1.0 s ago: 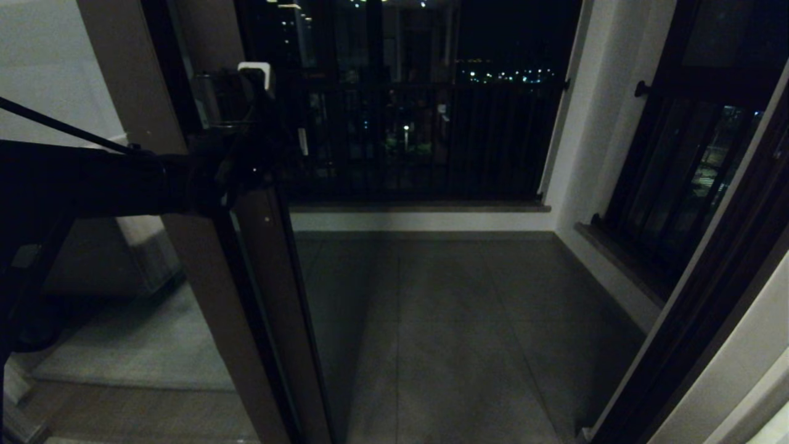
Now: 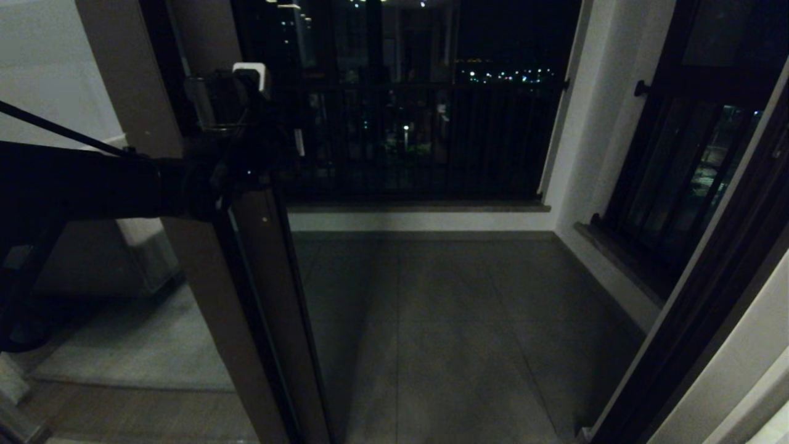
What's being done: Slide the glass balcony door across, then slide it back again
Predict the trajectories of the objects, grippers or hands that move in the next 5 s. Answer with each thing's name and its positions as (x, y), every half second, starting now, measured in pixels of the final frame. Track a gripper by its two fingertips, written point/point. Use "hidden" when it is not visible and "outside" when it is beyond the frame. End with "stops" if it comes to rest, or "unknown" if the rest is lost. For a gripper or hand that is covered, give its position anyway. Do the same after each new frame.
black robot gripper: (251, 155)/(261, 155) (249, 155)/(259, 155) (248, 157)/(258, 157) (238, 152)/(248, 152) (228, 148)/(238, 148) (107, 163)/(119, 163) outside outside outside outside outside

